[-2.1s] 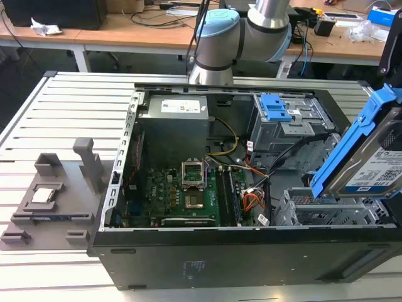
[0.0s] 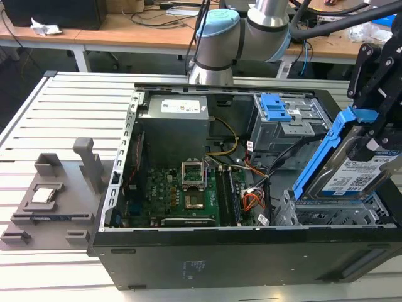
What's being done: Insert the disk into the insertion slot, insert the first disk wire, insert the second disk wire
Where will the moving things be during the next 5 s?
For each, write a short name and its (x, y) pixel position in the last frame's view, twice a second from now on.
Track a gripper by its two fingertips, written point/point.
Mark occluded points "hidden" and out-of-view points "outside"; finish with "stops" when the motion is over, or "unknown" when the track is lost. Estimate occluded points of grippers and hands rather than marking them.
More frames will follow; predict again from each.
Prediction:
hard disk in blue caddy: (355, 159) (352, 161) (346, 168) (342, 172) (339, 176) (332, 185) (326, 194) (320, 203) (315, 210) stops
gripper: (352, 136)/(361, 151) (347, 140)/(356, 155) (344, 145)/(353, 160) (340, 151)/(348, 166) (338, 154)/(346, 169) (335, 158)/(343, 173) (333, 161)/(341, 176) (333, 162)/(340, 177) (332, 160)/(341, 179) (332, 160)/(341, 178) (336, 169)/(336, 170)

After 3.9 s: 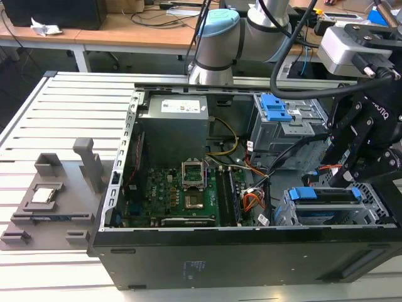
gripper: (332, 160)/(341, 179) (332, 160)/(341, 179) (335, 168)/(337, 172) (336, 169)/(336, 170) (336, 169)/(336, 170) (338, 170)/(338, 170) (347, 165)/(347, 166) (346, 163)/(346, 164) (345, 163)/(345, 164) (345, 158)/(345, 158) (345, 158)/(345, 158)

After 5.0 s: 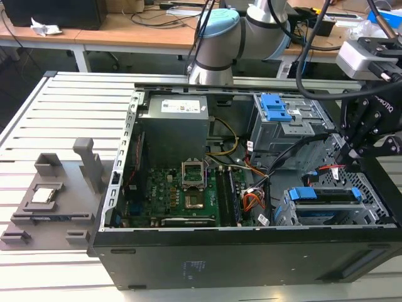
red and orange power wire: (335, 167) (335, 167) (335, 167) (335, 167) (335, 167) (335, 167) (335, 168) (335, 168) (334, 168) (331, 170) (329, 173)
gripper: (345, 158)/(345, 158) (344, 156)/(346, 160) (341, 152)/(350, 164) (349, 151)/(358, 163) (349, 153)/(358, 165) (348, 157)/(358, 168) (349, 159)/(359, 171) (352, 163)/(356, 168) (351, 164)/(354, 167) (345, 165)/(347, 168) (346, 172)/(348, 176)

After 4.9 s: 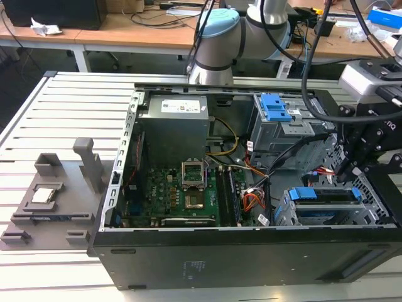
red and orange power wire: (329, 172) (329, 177) (329, 179) stops
gripper: (345, 170)/(348, 173) (347, 180)/(351, 183) (346, 180)/(349, 184) (342, 179)/(345, 183) (341, 180)/(343, 183) stops

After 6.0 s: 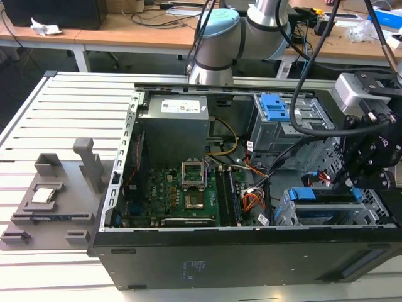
gripper: (341, 180)/(343, 183) (341, 181)/(342, 184) (340, 181)/(342, 184) (339, 182)/(341, 185) (339, 184)/(341, 188) (340, 179)/(344, 187) (347, 171)/(349, 175) (350, 169)/(350, 169) (350, 169)/(350, 169) (350, 169)/(350, 169) (348, 166)/(352, 173)

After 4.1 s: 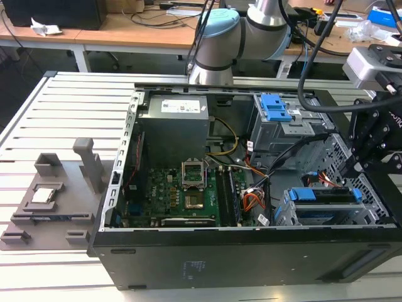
blue data wire with black plug: (310, 178) (310, 178) (310, 178) (310, 178) (310, 178) (311, 179) (311, 180) (312, 181) (313, 182) (317, 187) (320, 190)
gripper: (350, 169)/(350, 169) (350, 169)/(350, 169) (348, 165)/(352, 173) (323, 162)/(327, 172) (312, 164)/(317, 174) (312, 168)/(318, 178) (314, 171)/(317, 176) (315, 173)/(316, 175) (321, 176)/(322, 179) (326, 181)/(327, 184) (327, 182)/(328, 185)

